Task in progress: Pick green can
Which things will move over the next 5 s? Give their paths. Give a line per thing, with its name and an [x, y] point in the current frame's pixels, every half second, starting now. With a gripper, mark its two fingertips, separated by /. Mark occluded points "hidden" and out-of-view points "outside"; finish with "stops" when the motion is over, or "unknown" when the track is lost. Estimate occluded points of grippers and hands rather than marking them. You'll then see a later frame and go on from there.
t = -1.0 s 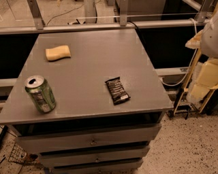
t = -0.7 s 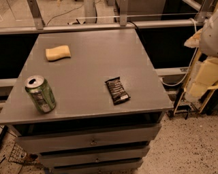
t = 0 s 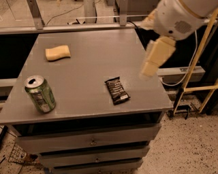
green soda can: [41, 94] [41, 94] [41, 94] [41, 94] [41, 94] [41, 94] [41, 94] [41, 94] [41, 94] [43, 92] [52, 82]
robot gripper with yellow fingers: [144, 78]/[141, 26] [121, 75]/[118, 23] [116, 77]/[115, 25] [96, 86]/[94, 37] [76, 94]/[74, 48] [59, 102]/[56, 58] [46, 109]/[41, 63] [38, 109]/[33, 68] [31, 109]/[25, 73] [30, 101]/[26, 79] [38, 90]/[36, 70]

